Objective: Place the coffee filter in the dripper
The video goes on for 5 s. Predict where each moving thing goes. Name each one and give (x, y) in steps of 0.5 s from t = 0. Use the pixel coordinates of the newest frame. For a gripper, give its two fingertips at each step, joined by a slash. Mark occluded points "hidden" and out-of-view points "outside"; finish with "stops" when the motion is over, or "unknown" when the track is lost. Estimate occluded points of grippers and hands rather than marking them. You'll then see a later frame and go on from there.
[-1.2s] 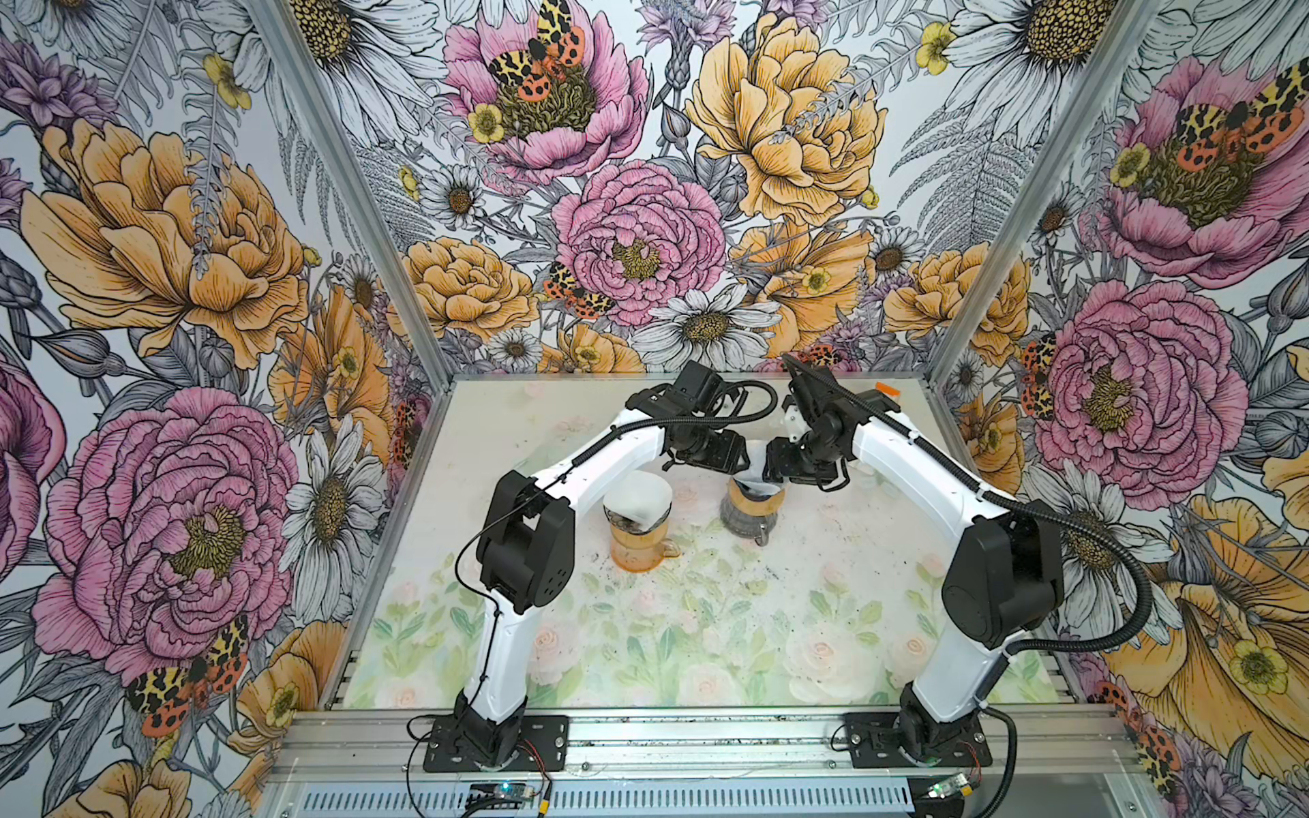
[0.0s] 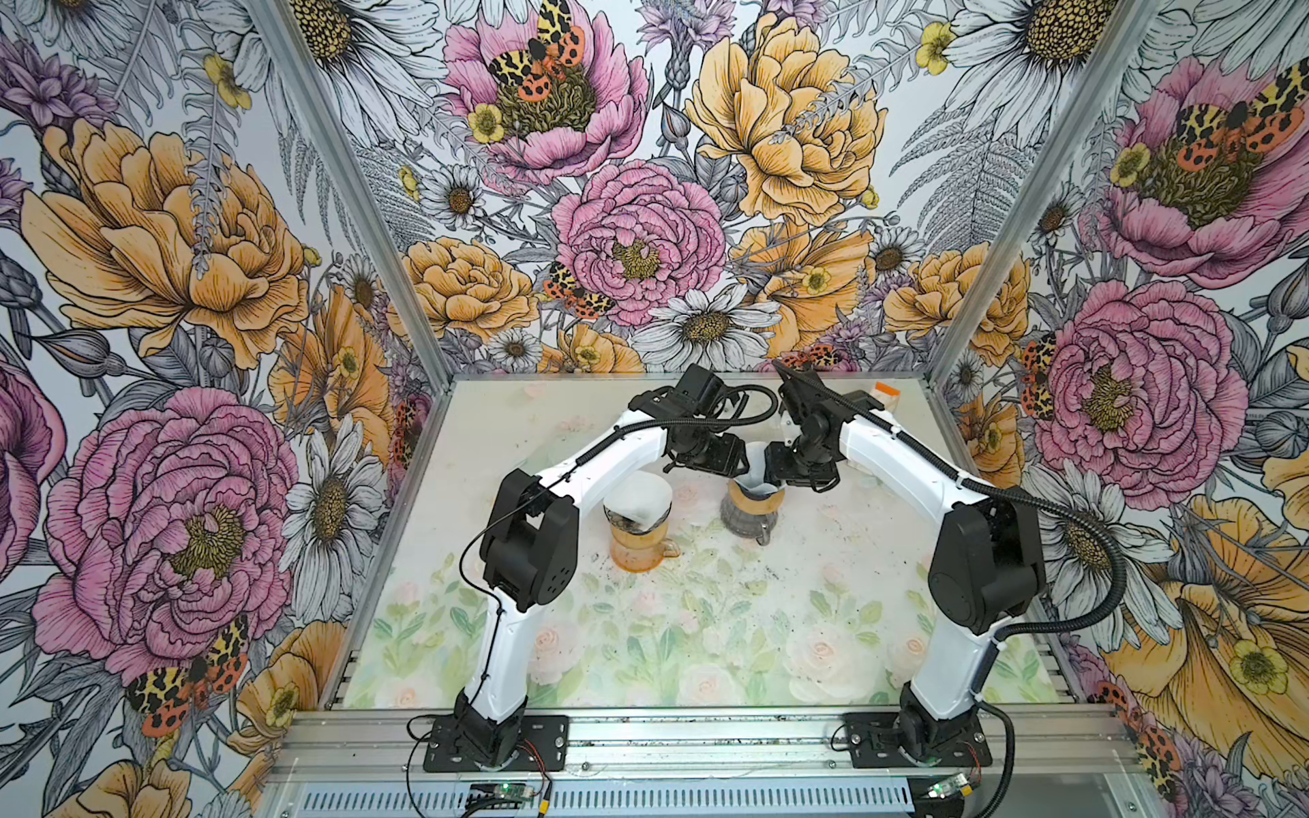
robot's left gripper: (723, 464)/(748, 470) (724, 463)/(748, 469) (723, 455)/(749, 462) (720, 445)/(748, 453) (701, 420)/(742, 435) (631, 418)/(686, 434) (500, 447)/(561, 439) (453, 505)/(508, 483) (457, 512)/(510, 490) (470, 494)/(523, 478) (477, 482)/(529, 469)
robot's right gripper: (768, 481)/(796, 482) (766, 480)/(794, 481) (765, 478)/(793, 479) (767, 467)/(795, 468) (790, 428)/(822, 430) (823, 414)/(880, 420) (869, 410)/(931, 425) (881, 455)/(938, 474) (873, 470)/(929, 485) (867, 474)/(921, 486) (861, 476)/(914, 485)

